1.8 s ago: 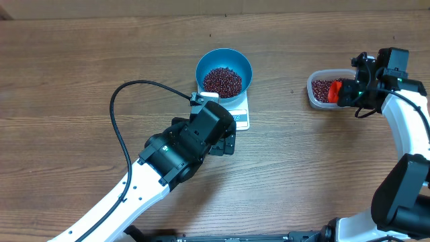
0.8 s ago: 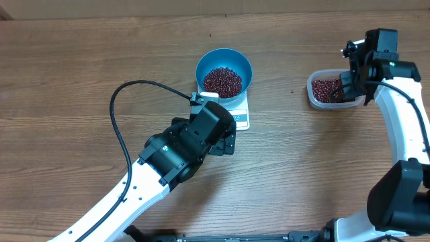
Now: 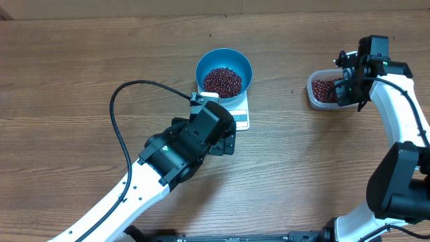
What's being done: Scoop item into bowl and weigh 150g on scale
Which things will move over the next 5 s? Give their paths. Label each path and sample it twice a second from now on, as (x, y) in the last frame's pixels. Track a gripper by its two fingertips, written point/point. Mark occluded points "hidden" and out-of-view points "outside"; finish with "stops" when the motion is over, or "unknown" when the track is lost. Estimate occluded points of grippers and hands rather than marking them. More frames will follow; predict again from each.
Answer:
red measuring scoop: hidden (331, 91) (332, 92) (332, 90) (332, 90) (334, 90) (337, 88) (333, 91) (338, 91) (318, 87) (298, 83)
robot's right gripper: (345, 96)/(345, 96) (330, 97)/(330, 97) (337, 97)/(337, 97) (333, 95)/(333, 95) (334, 98)/(334, 98) (336, 98)/(336, 98) (341, 96)/(341, 96) (339, 99)/(339, 99) (347, 101)/(347, 101) (345, 97)/(345, 97) (334, 93)/(334, 93)

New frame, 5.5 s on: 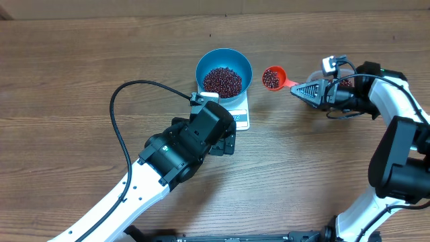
red measuring scoop: (277, 79) (267, 75) (253, 73) (239, 75) (235, 68) (233, 67) (231, 67) (230, 65) (231, 63) (232, 60) (245, 52)
robot's right gripper: (291, 91)/(291, 91) (282, 85)/(282, 85) (267, 84)/(267, 84) (249, 83)/(249, 83) (245, 76)/(245, 76) (245, 75)/(245, 75) (245, 75)/(245, 75) (246, 72)/(246, 72) (247, 71)/(247, 71) (247, 69)/(247, 69) (260, 53)/(260, 53)

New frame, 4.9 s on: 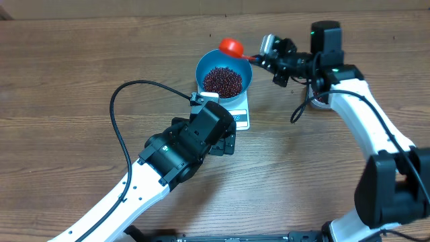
red measuring scoop: (234, 50) (287, 61) (339, 73) (350, 83) (343, 90) (339, 91) (336, 91) (331, 90) (328, 90) stops
robot's right gripper: (252, 59)/(252, 59) (324, 49)/(324, 49) (350, 84)/(350, 84) (354, 90)/(354, 90) (344, 100)/(344, 100) (342, 98)/(342, 98) (339, 99)/(339, 99) (333, 101)/(333, 101) (328, 101)/(328, 101) (324, 102)/(324, 102) (323, 103)/(323, 103)

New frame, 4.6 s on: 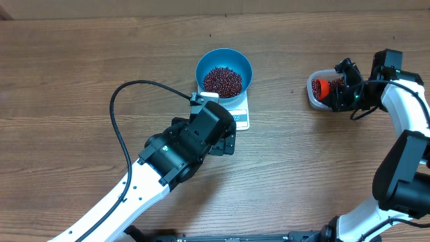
red measuring scoop: (325, 91) (326, 92) (327, 93) (327, 93) (327, 93) (334, 92) (337, 91) (332, 87) (322, 83) (303, 82) (279, 82)
robot's right gripper: (324, 102)/(324, 102) (323, 103)/(323, 103) (328, 103)/(328, 103) (329, 104)/(329, 104) (330, 103)/(330, 103) (343, 104)/(343, 104) (343, 102)/(343, 102) (342, 97)/(342, 97) (337, 96)/(337, 96) (307, 94)/(307, 94) (283, 96)/(283, 96)

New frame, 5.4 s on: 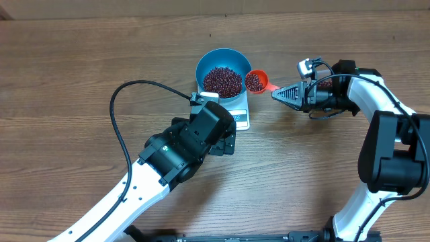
red measuring scoop: (260, 83) (252, 81) (244, 78) (240, 74) (237, 69) (235, 66) (234, 63) (231, 61) (232, 58) (246, 45) (286, 63)
robot's right gripper: (273, 96)/(273, 96) (273, 92)/(273, 92) (260, 93)/(260, 93) (251, 82)/(251, 82) (246, 79)/(246, 79) (250, 76)/(250, 76) (249, 73)/(249, 73) (246, 71)/(246, 71) (247, 67)/(247, 67) (261, 58)/(261, 58) (296, 80)/(296, 80)

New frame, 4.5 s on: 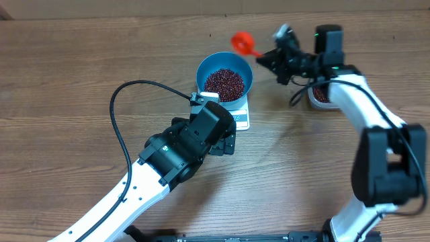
red measuring scoop: (246, 45) (286, 63) (305, 81) hidden hidden hidden (331, 93) (327, 91) (333, 86) (332, 82) (330, 79)
robot's right gripper: (261, 58)/(261, 58) (296, 80)/(296, 80) (310, 96)/(310, 96) (312, 99)/(312, 99) (332, 88)/(332, 88) (347, 95)/(347, 95) (337, 102)/(337, 102) (328, 102)/(328, 102) (334, 98)/(334, 98) (341, 89)/(341, 89) (337, 91)/(337, 91)

